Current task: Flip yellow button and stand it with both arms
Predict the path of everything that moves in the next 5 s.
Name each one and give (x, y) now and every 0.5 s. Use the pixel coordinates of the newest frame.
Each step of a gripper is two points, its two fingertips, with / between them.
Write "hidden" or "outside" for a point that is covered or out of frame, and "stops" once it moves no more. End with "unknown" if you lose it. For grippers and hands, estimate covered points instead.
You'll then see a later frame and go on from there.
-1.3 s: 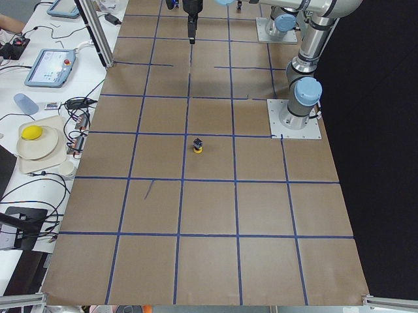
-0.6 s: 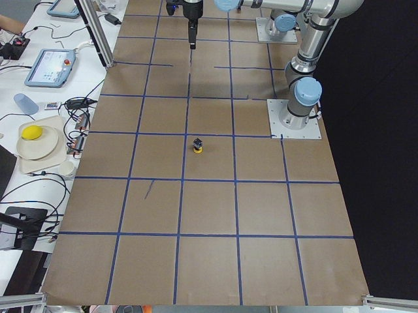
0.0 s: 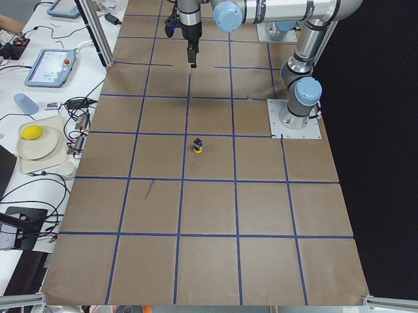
yellow and black push button: (198, 145) (198, 145) (198, 145) (198, 145) (198, 145) (198, 136) (198, 127) (199, 119) hidden hidden hidden
robot's left gripper: (193, 87)/(197, 72) (191, 118)/(200, 104) (193, 139)/(203, 125) (192, 144)/(204, 132) (191, 147)/(203, 136) (194, 146)/(201, 140) (195, 139)/(200, 135) (196, 113)/(201, 109) (196, 74)/(200, 68) (197, 35)/(198, 28) (202, 10)/(202, 3)

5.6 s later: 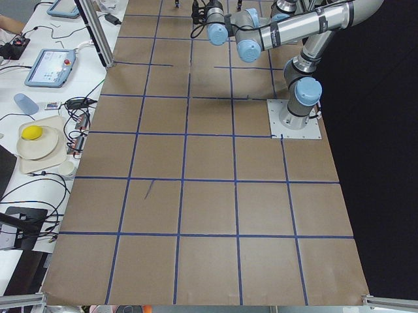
robot's left gripper: outside outside outside outside outside outside outside (212, 3)/outside (211, 11)/outside (203, 30)/(203, 13) (195, 47)/(197, 32)

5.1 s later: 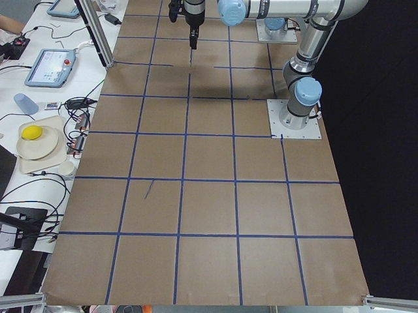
robot's left gripper: (194, 50)/(196, 34) (193, 47)/(195, 33) (195, 45)/(198, 33) (196, 43)/(198, 30) (197, 46)/(199, 33) (200, 46)/(201, 33) stops
robot's right gripper: outside outside outside outside outside (205, 0)/outside (206, 2)/outside (207, 2)/outside stops

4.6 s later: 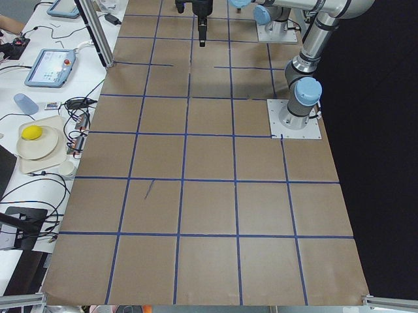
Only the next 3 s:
robot's right gripper: (209, 3)/outside (210, 0)/outside outside outside outside outside outside

